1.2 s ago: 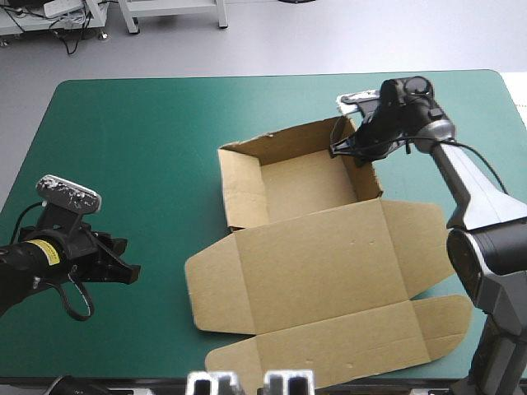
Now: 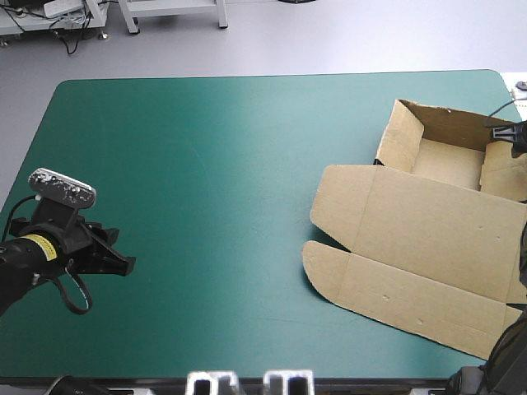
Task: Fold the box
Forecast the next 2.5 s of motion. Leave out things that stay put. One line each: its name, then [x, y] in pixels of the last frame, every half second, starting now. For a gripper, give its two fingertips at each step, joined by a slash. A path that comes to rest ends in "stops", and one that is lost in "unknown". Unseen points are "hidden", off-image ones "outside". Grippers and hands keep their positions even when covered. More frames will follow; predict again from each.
left gripper: [133, 263]/[118, 233] [137, 289]/[123, 254] [141, 315]/[128, 275] [144, 342]/[133, 295] [146, 352]/[137, 305] [148, 361]/[141, 313]
right gripper: [516, 156]/[523, 152] [489, 194]/[501, 185] [461, 233]/[479, 218] [433, 272]/[458, 251] [415, 307]/[433, 275] [400, 336]/[413, 294]

